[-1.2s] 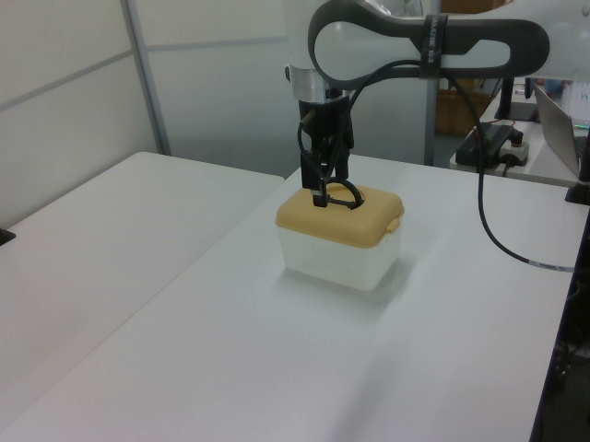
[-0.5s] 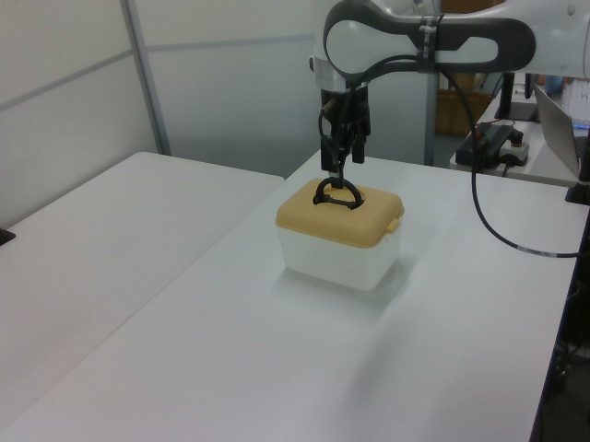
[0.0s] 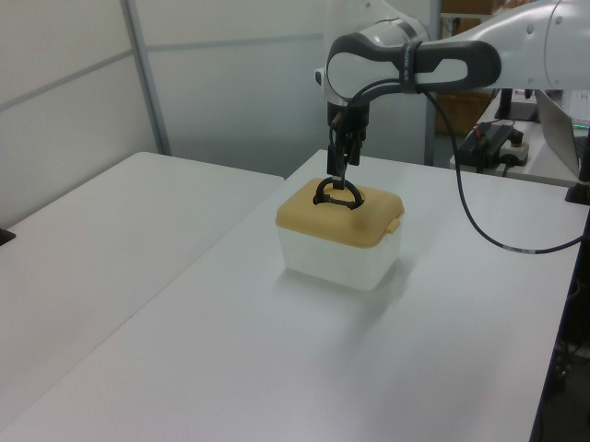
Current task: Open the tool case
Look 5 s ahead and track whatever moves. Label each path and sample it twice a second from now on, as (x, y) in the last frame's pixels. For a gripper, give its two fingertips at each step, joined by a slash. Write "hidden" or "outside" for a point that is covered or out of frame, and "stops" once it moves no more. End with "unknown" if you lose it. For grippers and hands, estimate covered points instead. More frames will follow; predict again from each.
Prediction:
tan case lid with black handle: (339, 213) (339, 213) (339, 213) (339, 213) (339, 211) (320, 211) (285, 237) (256, 302) (244, 351) (247, 360) (248, 362)
gripper: (354, 165)/(340, 188) (367, 168)/(351, 190) (355, 178)/(337, 197) (347, 185)/(339, 193) (342, 189)/(340, 191) (324, 174)/(321, 177) (282, 207)/(280, 210) (253, 277)/(250, 280) (245, 321)/(243, 325) (247, 335)/(244, 338) (247, 336)/(243, 341)

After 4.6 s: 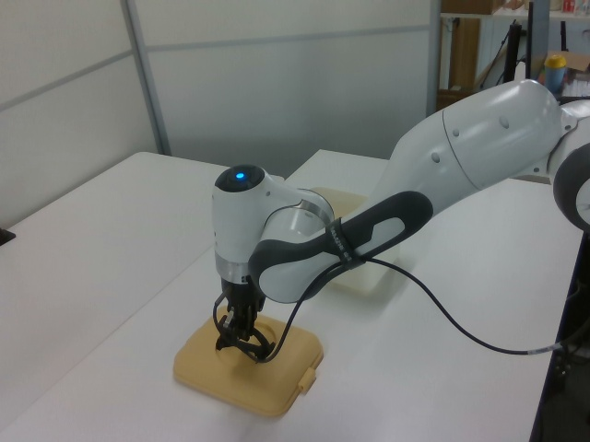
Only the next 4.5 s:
gripper: (247, 335)/(244, 338) (248, 332)/(241, 341) (262, 281)/(240, 307) (308, 211)/(286, 236) (344, 168)/(320, 196) (353, 167)/(329, 194) (355, 168)/(330, 193) (352, 170)/(327, 196) stops

